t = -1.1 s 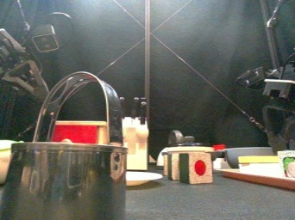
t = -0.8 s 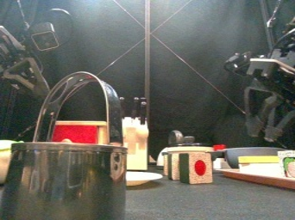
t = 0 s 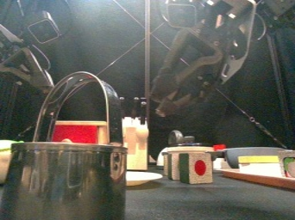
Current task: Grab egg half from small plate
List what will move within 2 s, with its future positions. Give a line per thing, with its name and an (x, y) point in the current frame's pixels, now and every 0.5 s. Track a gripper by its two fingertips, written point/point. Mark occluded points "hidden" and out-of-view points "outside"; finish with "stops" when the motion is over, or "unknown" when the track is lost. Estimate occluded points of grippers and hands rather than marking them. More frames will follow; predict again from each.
right gripper: (153, 99)/(160, 114) (99, 130)/(109, 144) (92, 145)/(103, 158) (93, 152)/(104, 163) (94, 158)/(104, 169)

